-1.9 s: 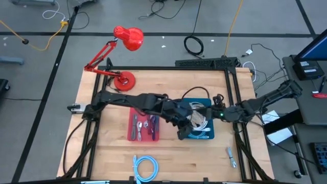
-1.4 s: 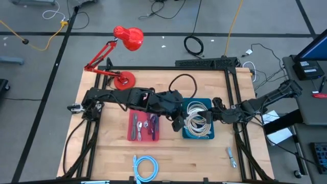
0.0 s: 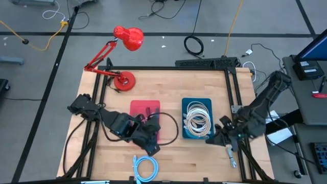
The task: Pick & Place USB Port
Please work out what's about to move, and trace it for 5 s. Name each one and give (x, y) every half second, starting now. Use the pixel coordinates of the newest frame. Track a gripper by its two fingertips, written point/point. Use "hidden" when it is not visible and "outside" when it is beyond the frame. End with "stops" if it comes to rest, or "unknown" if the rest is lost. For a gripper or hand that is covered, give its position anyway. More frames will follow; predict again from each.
blue coiled cable: (146, 169) (146, 169) (146, 169) (146, 169) (146, 171) (149, 166) (147, 163) (147, 163) (148, 163) (149, 163) (152, 154)
robot's left gripper: (156, 134)/(157, 135) (147, 143)/(148, 144) (132, 162)/(132, 163) (133, 172)/(138, 175) (135, 171)/(142, 173) (141, 167)/(148, 169) (143, 160)/(150, 163) (129, 158)/(136, 161) (134, 160)/(141, 163) (135, 162)/(137, 163) (139, 155)/(140, 155)
robot's right gripper: (205, 141)/(205, 141) (199, 154)/(199, 154) (190, 147)/(190, 147) (185, 146)/(185, 146) (183, 149)/(183, 149) (186, 146)/(186, 146) (186, 145)/(186, 145) (185, 145)/(185, 145) (184, 142)/(184, 142) (184, 143)/(184, 143) (182, 139)/(182, 137)

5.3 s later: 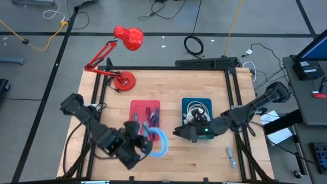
blue coiled cable: (155, 142) (154, 140) (156, 137) (160, 132) (163, 133) (169, 128) (178, 128) (187, 128) (197, 128) (198, 127) (199, 125)
robot's left gripper: (145, 137)/(146, 138) (145, 130)/(146, 131) (147, 125)/(149, 126) (150, 122)/(151, 123) (152, 124)/(154, 126) (124, 115)/(125, 119) (121, 125)/(122, 127) (127, 128)/(127, 129) (127, 129)/(127, 129) stops
robot's right gripper: (173, 132)/(175, 129) (170, 128)/(171, 124) (166, 130)/(167, 126) (165, 133)/(165, 129) (165, 132)/(165, 131) (173, 128)/(173, 128) (191, 117)/(192, 117) (190, 130)/(190, 129) (192, 131)/(193, 130) (195, 129)/(196, 128) (202, 123)/(205, 121)

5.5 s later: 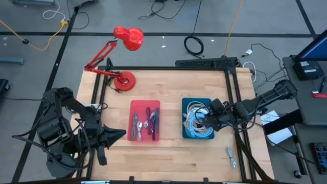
robot's left gripper: (127, 132)/(127, 132) (129, 136)/(129, 136) (129, 136)/(129, 137) (129, 136)/(129, 137) (129, 137)/(129, 137) (129, 137)/(129, 137) (129, 137)/(129, 137) (128, 136)/(128, 137) (130, 136)/(130, 137) stops
robot's right gripper: (205, 114)/(210, 110) (195, 118)/(198, 114) (212, 122)/(212, 122) (209, 120)/(209, 120) (207, 113)/(207, 113) (206, 115)/(206, 115) (197, 106)/(197, 106) (219, 169)/(219, 169) (237, 161)/(237, 161) (231, 156)/(236, 151) (228, 158)/(235, 151)

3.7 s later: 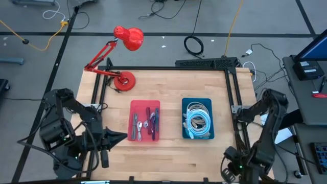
pale bundled USB cable: hidden hidden hidden hidden hidden (190, 145) (186, 140) (182, 134) (180, 131) (180, 128) (170, 127)
robot's left gripper: (129, 135)/(129, 135) (130, 137)/(130, 137) (130, 138)/(130, 138) (130, 139)/(130, 139) (130, 138)/(130, 138) (128, 129)/(128, 130) (172, 139)/(173, 140) (176, 139)/(177, 142) (178, 135)/(179, 139) (179, 134)/(179, 136) (178, 133)/(178, 133)
robot's right gripper: (228, 169)/(228, 169) (235, 156)/(238, 154) (233, 155)/(239, 148) (229, 157)/(235, 150) (227, 156)/(227, 155) (199, 150)/(200, 149) (179, 136)/(179, 136) (179, 130)/(179, 130) (177, 127)/(178, 127) (176, 124)/(176, 123) (176, 126)/(176, 124)

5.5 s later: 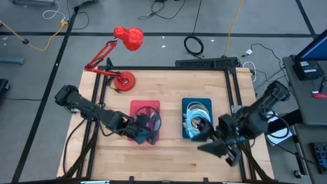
pale bundled USB cable: (152, 125) (144, 123) (145, 124) (142, 125) (142, 126) stops
robot's left gripper: (156, 135)/(156, 135) (141, 126)/(141, 126) (144, 128)/(144, 128) (140, 129)/(140, 129) (143, 129)/(143, 129) (143, 132)/(143, 132) (141, 131)/(145, 131) (151, 113)/(154, 112) (159, 111)/(157, 113) (159, 105)/(159, 108) (143, 74)/(143, 77)
robot's right gripper: (196, 144)/(191, 137) (192, 149)/(190, 141) (206, 150)/(203, 141) (213, 150)/(210, 141) (214, 149)/(210, 141) (214, 150)/(211, 141) (215, 151)/(212, 143) (216, 150)/(212, 142) (211, 139)/(209, 130) (203, 86)/(208, 80) (201, 62)/(206, 57)

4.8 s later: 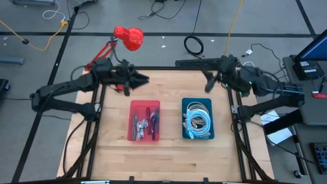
robot's left gripper: (150, 80)/(150, 83) (139, 76)/(139, 78) (139, 75)/(138, 76) (138, 76)/(138, 76) (136, 84)/(136, 84) (130, 90)/(130, 91) (130, 92)/(130, 93) stops
robot's right gripper: (199, 68)/(203, 62) (199, 69)/(203, 65) (197, 71)/(198, 71) (198, 72)/(198, 72) (197, 85)/(197, 84) (199, 91)/(199, 91) (202, 90)/(202, 90) (203, 93)/(203, 92) stops

